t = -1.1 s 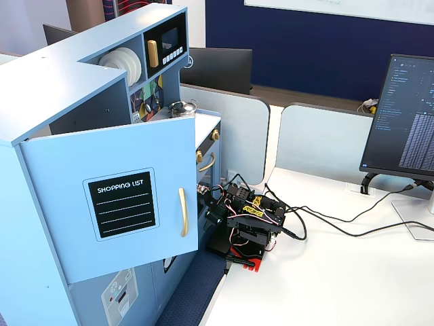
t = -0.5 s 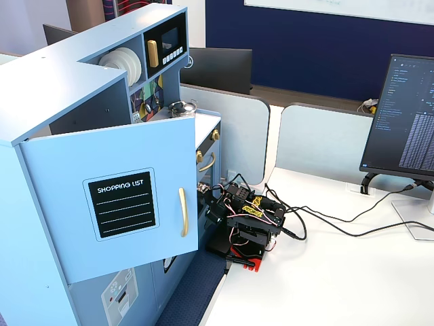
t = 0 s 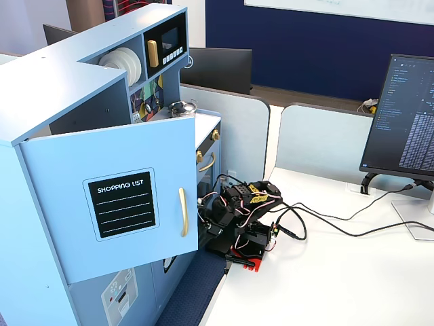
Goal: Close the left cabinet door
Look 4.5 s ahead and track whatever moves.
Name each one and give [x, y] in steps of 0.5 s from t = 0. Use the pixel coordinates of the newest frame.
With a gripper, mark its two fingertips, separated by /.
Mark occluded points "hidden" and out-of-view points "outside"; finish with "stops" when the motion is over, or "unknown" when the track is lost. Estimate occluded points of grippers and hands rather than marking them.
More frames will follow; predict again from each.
light blue cabinet door with shopping list: [118, 197] [118, 197] [118, 197] [118, 196] [114, 190] [95, 179] [87, 175] stops
black robot gripper: [192, 247]/[201, 251] [204, 265]/[213, 268] [207, 278]/[217, 281] [189, 282]/[199, 287] [165, 264]/[173, 270] [135, 219]/[138, 228] [147, 206]/[149, 215] [183, 212]/[185, 218] [201, 220]/[203, 225] [203, 225]/[205, 229]

